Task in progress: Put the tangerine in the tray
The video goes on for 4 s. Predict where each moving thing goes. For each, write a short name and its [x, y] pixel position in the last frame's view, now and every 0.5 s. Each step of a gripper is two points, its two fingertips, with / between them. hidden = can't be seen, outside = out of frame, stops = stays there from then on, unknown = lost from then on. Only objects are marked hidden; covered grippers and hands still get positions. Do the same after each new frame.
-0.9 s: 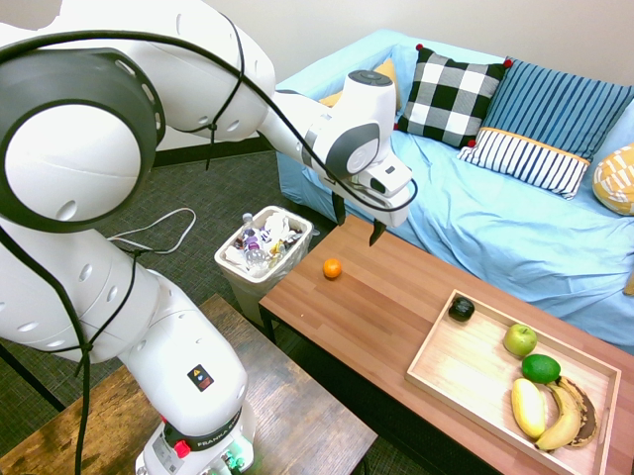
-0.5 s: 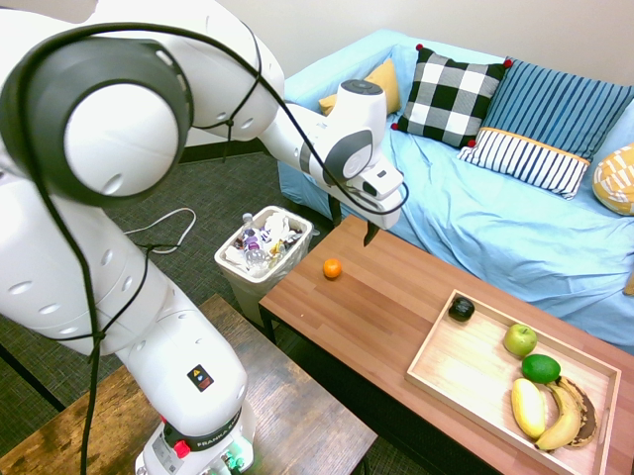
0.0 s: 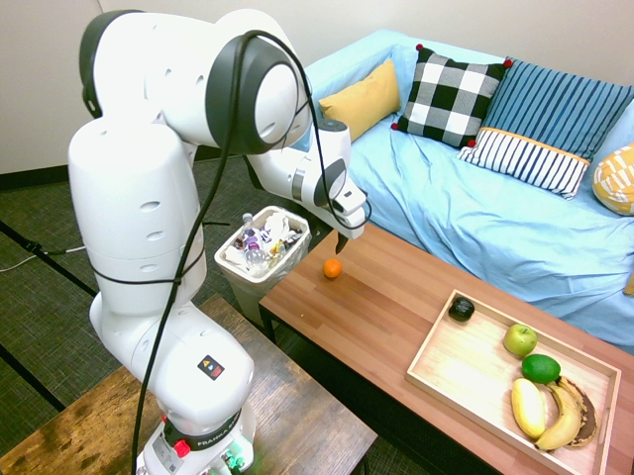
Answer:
orange tangerine: [332, 268] [332, 268] [332, 268] [332, 268] [340, 268] [408, 280] [468, 295] [470, 322] [473, 350]
gripper: [340, 249]/[318, 233] [336, 270]/[315, 255] [344, 277]/[325, 262] [340, 275]/[322, 260] [338, 270]/[327, 261] [389, 253]/[379, 244] [477, 304]/[466, 291] [493, 357]/[482, 343] [479, 365]/[469, 350]

